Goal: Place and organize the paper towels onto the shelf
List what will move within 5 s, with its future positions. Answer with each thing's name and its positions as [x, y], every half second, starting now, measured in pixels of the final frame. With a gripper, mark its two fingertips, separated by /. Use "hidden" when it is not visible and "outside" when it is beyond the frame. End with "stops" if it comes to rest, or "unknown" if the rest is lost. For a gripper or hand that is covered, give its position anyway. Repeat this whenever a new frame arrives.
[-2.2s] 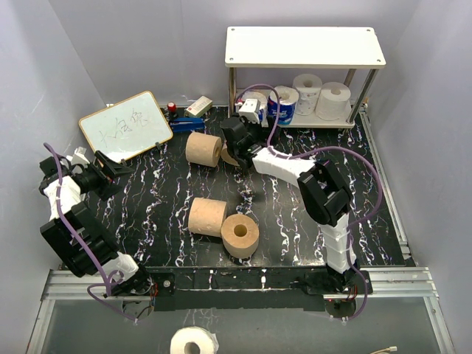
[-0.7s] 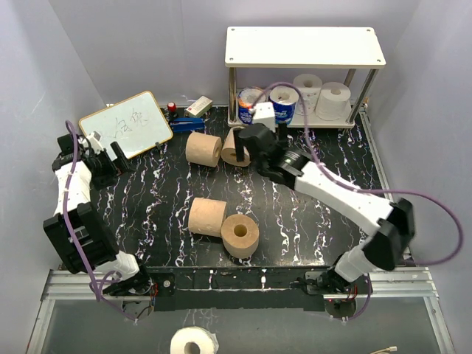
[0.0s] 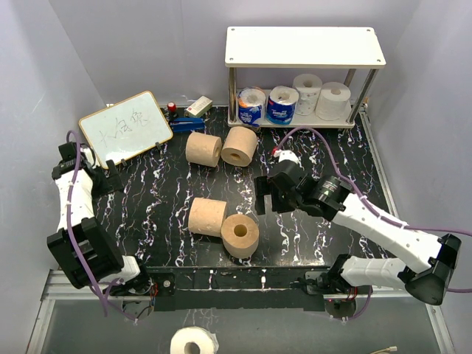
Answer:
brown paper roll: [240, 236] [240, 236] [240, 236] [240, 236] [239, 213] [313, 104] [343, 55] [358, 42] [365, 35] [371, 37] [369, 35]
robot's left gripper: [97, 202]/[122, 191] [96, 201]/[121, 191] [99, 202]/[124, 192] [100, 203]/[125, 193] [102, 202]/[126, 193] [108, 203]/[131, 194] stops
robot's right gripper: [257, 207]/[284, 202] [241, 219]/[265, 212] [243, 225]/[266, 218] [245, 231]/[262, 226] [250, 217]/[253, 216] [321, 94]/[326, 95] [344, 62]/[347, 65] [367, 48]/[369, 51] [374, 36]/[377, 39] [378, 46]/[381, 49] [376, 32]/[391, 52]

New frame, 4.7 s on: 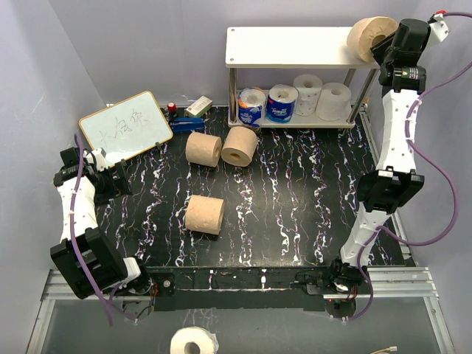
brown paper roll: [372, 39] [368, 33] [364, 27] stops
brown paper roll: [204, 215] [204, 215] [204, 215] [204, 215] [204, 215] [204, 215] [204, 215] [204, 215] [204, 215] [205, 207] [212, 190]
robot's right gripper: [379, 45]/[383, 51] [378, 26]/[393, 48] [380, 18]/[396, 41] [233, 122]/[260, 121] [229, 188]/[253, 182] [224, 197]/[241, 202] [216, 205]/[233, 212] [205, 216]/[221, 221] [203, 211]/[219, 214] [207, 213]/[208, 213] [207, 191]/[210, 190]

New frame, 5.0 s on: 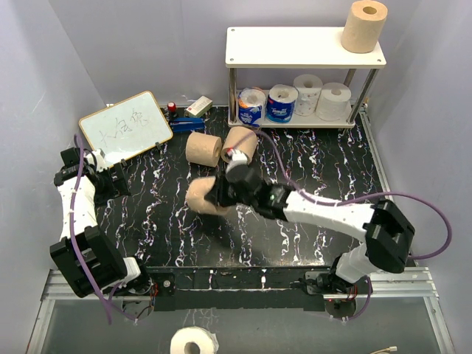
brown paper roll: [207, 196] [282, 99] [339, 40] [351, 36] [332, 42] [323, 56] [305, 131] [288, 173] [274, 183] [270, 183] [268, 184]
robot's right gripper: [208, 195]/[211, 195] [269, 95]/[274, 95] [331, 32]/[336, 34] [339, 38]/[343, 39] [323, 43]/[327, 44] [317, 54]/[320, 55] [302, 135]/[305, 135] [281, 171]/[285, 171] [264, 182]/[267, 181] [257, 183]/[267, 179] [247, 161]/[273, 155]

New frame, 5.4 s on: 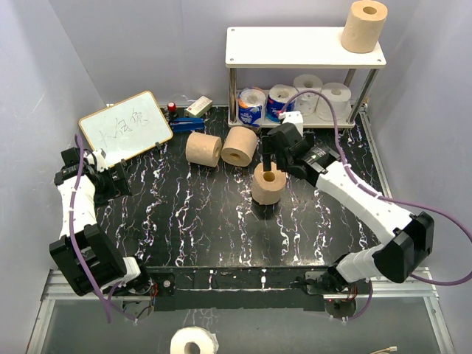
brown paper roll: [268, 184] [268, 184] [268, 184] [270, 182] [273, 180] [281, 138] [303, 82] [324, 48] [327, 43] [330, 38] [328, 38]
robot's right gripper: [271, 161]/[299, 159] [277, 168]/[300, 167] [272, 173]/[294, 171] [276, 174]/[293, 173] [285, 174]/[286, 174] [291, 152]/[293, 152] [328, 77]/[331, 77] [345, 46]/[348, 47] [348, 35]/[350, 36] [344, 41]/[346, 42] [342, 41]/[349, 44]

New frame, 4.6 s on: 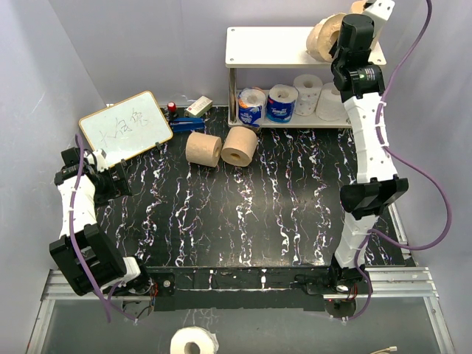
brown paper roll: [331, 38] [327, 38] [324, 32] stops
robot's right gripper: [345, 41]/[347, 43] [341, 35]/[352, 40] [331, 18]/[358, 32] [246, 119]/[279, 118] [244, 174]/[266, 164] [242, 158]/[263, 149] [239, 162]/[259, 154] [244, 159]/[261, 154] [244, 157]/[259, 152] [249, 154]/[249, 154] [254, 153]/[254, 153]

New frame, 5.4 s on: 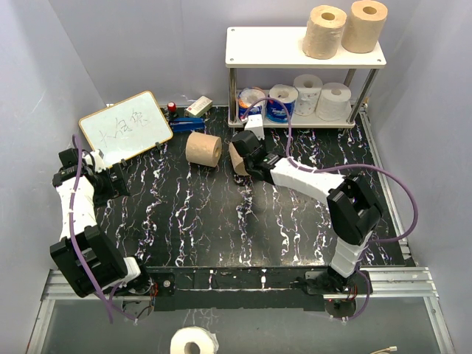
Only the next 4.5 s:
brown paper roll: [247, 156] [247, 154] [247, 154] [245, 150] [247, 146] [250, 151] [248, 167] stops
robot's right gripper: [255, 152]/[255, 152] [253, 167]/[276, 163] [255, 169]/[276, 163] [254, 163]/[268, 159] [258, 158]/[258, 158] [260, 160]/[260, 160] [252, 158]/[252, 158] [238, 177]/[263, 168] [250, 185]/[270, 170] [246, 187]/[262, 173]

